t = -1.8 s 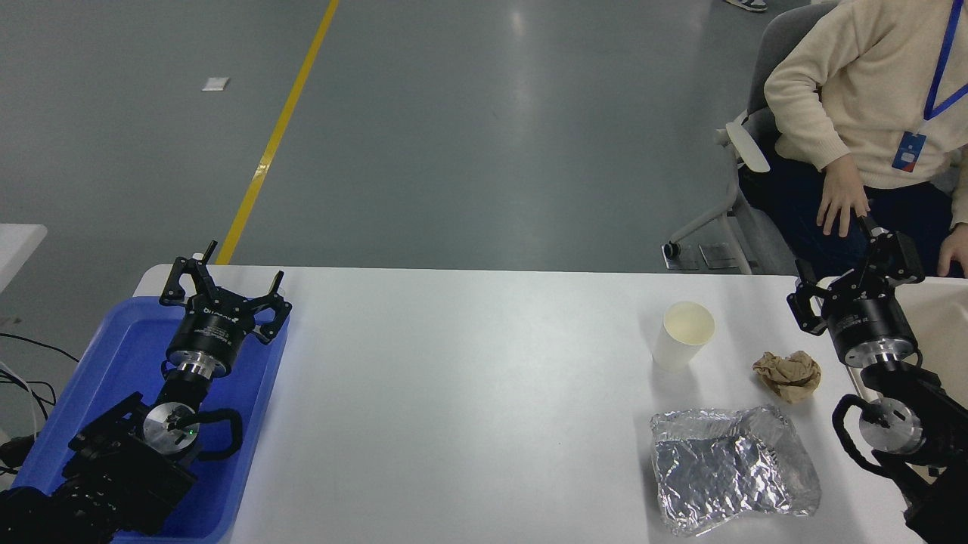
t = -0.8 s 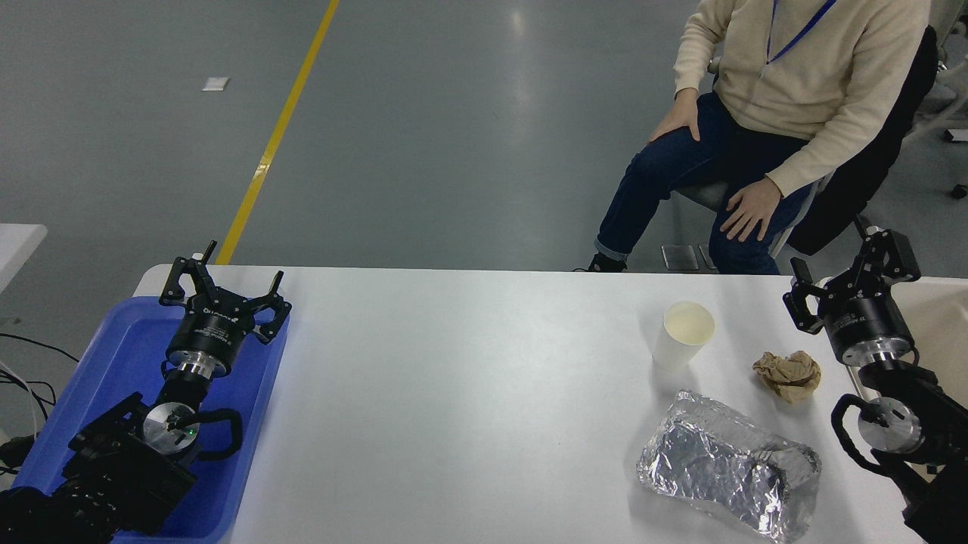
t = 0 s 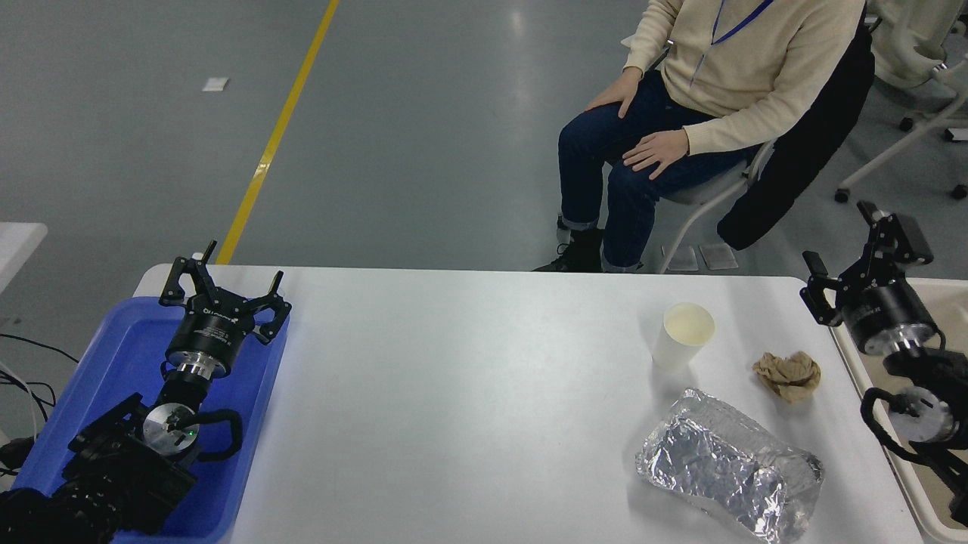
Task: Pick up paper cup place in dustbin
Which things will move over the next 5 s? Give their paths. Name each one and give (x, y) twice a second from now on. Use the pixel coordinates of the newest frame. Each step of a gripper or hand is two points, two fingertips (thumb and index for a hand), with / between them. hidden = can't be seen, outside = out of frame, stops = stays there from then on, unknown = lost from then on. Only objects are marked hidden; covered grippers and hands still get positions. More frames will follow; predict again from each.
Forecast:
left hand: (622, 116)/(587, 110) (605, 121)/(569, 111) (586, 120)/(549, 109) (554, 102)/(518, 98) (504, 96)/(477, 89) (441, 95)/(410, 85) (352, 97)/(323, 89) (240, 115)/(212, 111) (125, 153)/(100, 157) outside outside
right hand: (637, 144)/(623, 157) (690, 206)/(688, 222) (700, 236)/(703, 256) (554, 153)/(543, 176) (505, 127)/(491, 144) (437, 116)/(423, 132) (351, 116)/(337, 134) (248, 132)/(234, 151) (147, 158)/(130, 176) (48, 196)/(41, 212) outside
robot's right gripper: (856, 205)/(807, 251) (798, 242)/(811, 289) (821, 269)/(876, 302) (821, 198)/(901, 201) (763, 199)/(843, 183) (744, 241)/(804, 236) (692, 288)/(743, 291) (682, 320)/(730, 323) (697, 320)/(737, 322) (701, 334)/(701, 334) (692, 334)/(692, 334)

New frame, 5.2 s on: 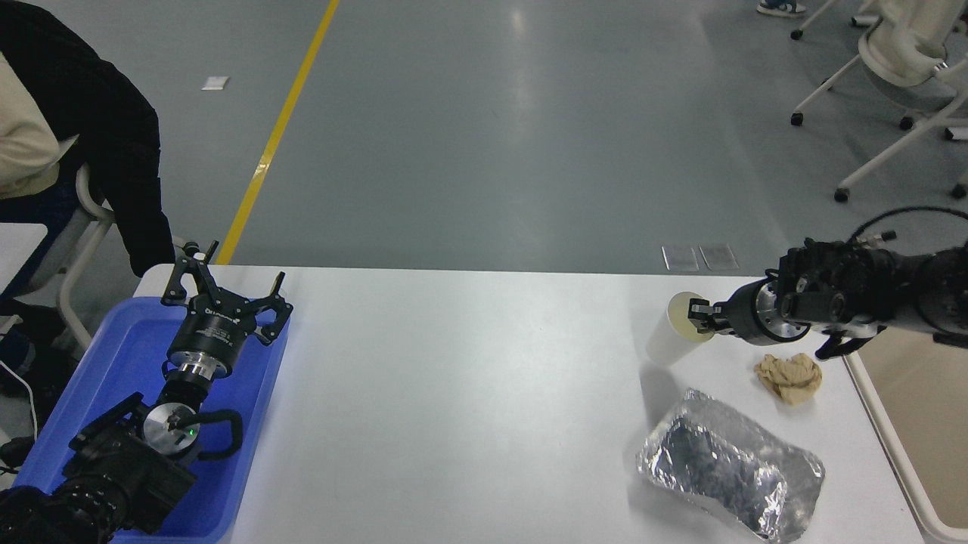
white paper cup: (679, 328) (718, 294) (735, 259) (783, 247) (915, 243) (957, 302) hidden (960, 405) hidden hidden hidden
robot's right gripper: (706, 324)/(706, 324) (743, 288)/(743, 288) (766, 245)/(766, 245) (812, 233)/(812, 233) outside outside outside outside outside (951, 349)/outside (855, 338)/(930, 351)

